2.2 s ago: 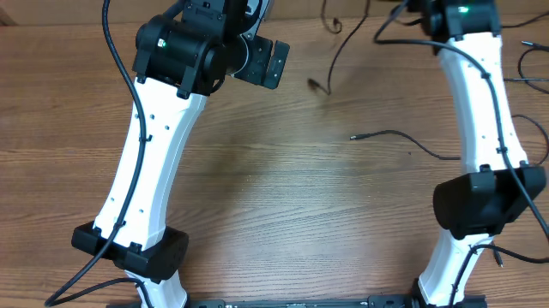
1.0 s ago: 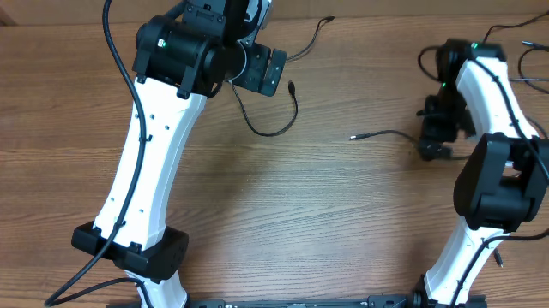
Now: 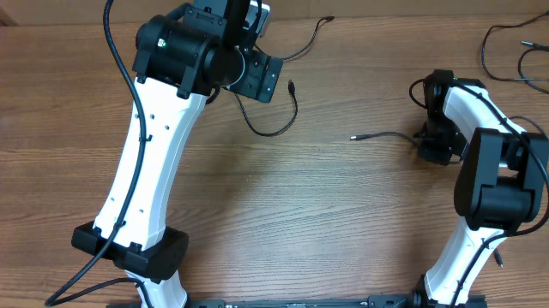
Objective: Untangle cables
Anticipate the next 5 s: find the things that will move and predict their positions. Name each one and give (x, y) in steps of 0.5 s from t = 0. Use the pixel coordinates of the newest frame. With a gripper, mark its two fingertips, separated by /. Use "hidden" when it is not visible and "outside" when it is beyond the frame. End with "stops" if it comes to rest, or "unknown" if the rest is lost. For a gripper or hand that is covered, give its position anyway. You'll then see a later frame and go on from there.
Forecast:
long black cable: (476, 164) (476, 164) (476, 164) (476, 164) (476, 164) (467, 158) stops
robot's left gripper: (225, 65)/(271, 81) (225, 64)/(272, 80) (226, 65)/(272, 81) (231, 64)/(276, 79) (231, 64)/(276, 79) (231, 64)/(276, 79) (231, 64)/(276, 79) (232, 59)/(278, 75) (238, 62)/(279, 75) (237, 65)/(279, 78) (237, 72)/(276, 84)
robot's right gripper: (438, 162)/(438, 162) (481, 125)/(481, 125) (497, 109)/(505, 134) (488, 109)/(497, 138) (487, 134)/(489, 140) (470, 125)/(470, 125) (480, 38)/(485, 42) (406, 56)/(427, 77) (373, 93)/(378, 114) (370, 118)/(374, 139) (369, 113)/(372, 129)

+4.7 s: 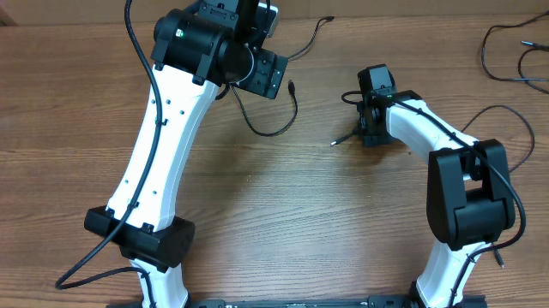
long black cable: (465, 157) (465, 156) (467, 155) (481, 154) (495, 154) (500, 154) (494, 154) (495, 156) (499, 155) (504, 154) (509, 153)
robot's right gripper: (369, 116)/(373, 138) (369, 121)/(369, 122) (370, 112)/(370, 112) (416, 71)/(416, 71) (501, 109)/(501, 109) outside (504, 145)/(518, 169) (482, 179)/(486, 208) (491, 185)/(491, 186) (509, 150)/(509, 150) outside

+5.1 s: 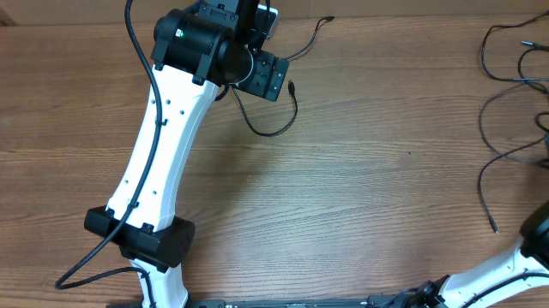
short black cable: (264, 74) (264, 74) (264, 74) (264, 74) (264, 74) (264, 74) (262, 75) (265, 74) (330, 44) (422, 56) hidden
robot's left gripper: (235, 68)/(279, 83) (235, 67)/(279, 82) (237, 58)/(282, 73) (160, 29)/(211, 19) (97, 43)/(146, 23) (97, 48)/(148, 28) (99, 56)/(150, 39) (100, 60)/(151, 43) (119, 58)/(166, 43) (200, 46)/(249, 48) (219, 47)/(268, 54)
robot's right gripper: outside outside (503, 68)/(528, 101) (278, 68)/(315, 57) (243, 121)/(274, 105) (238, 120)/(265, 105) (223, 119)/(234, 112) (253, 123)/(253, 123) (355, 41)/(355, 41) outside outside

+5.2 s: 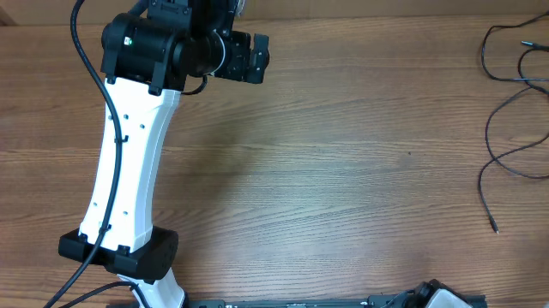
robot's right gripper: outside outside outside outside outside outside outside outside (494, 23)/(535, 39) (377, 28)/outside (404, 109)/(468, 57)

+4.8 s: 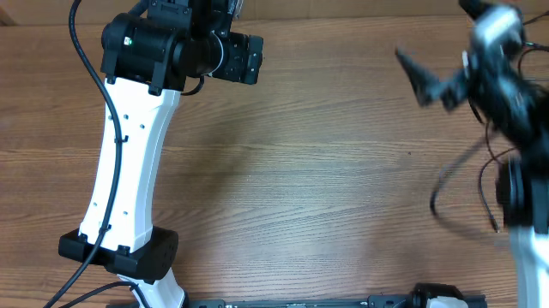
robot's left gripper: (215, 52)/(260, 60) (214, 59)/(258, 67) (214, 60)/(258, 68) (213, 63)/(260, 71) (213, 67)/(262, 75) (213, 69)/(262, 77) (213, 70)/(262, 79) (213, 71)/(263, 79) (209, 36)/(260, 48) (184, 63)/(237, 86) (172, 157)/(219, 173)
robot's right gripper: (401, 54)/(459, 3) (407, 129)/(463, 98) (375, 167)/(422, 134) (374, 201)/(428, 162) (384, 215)/(442, 176) (398, 169)/(446, 169) (398, 184)/(444, 187) stops

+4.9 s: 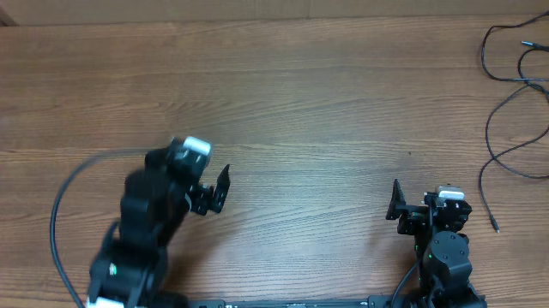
robot's left gripper: (177, 150)/(224, 168) (164, 170)/(212, 184) (157, 176)/(204, 185) (138, 183)/(184, 178) stops
robot's right gripper: (398, 184)/(444, 187) (398, 184)/(444, 187) (398, 184)/(444, 187) (398, 184)/(444, 187) (398, 184)/(444, 187) (398, 184)/(444, 187) (398, 184)/(444, 187) (398, 184)/(444, 187) (395, 170)/(442, 169) (399, 171)/(445, 171) (406, 170)/(452, 172)

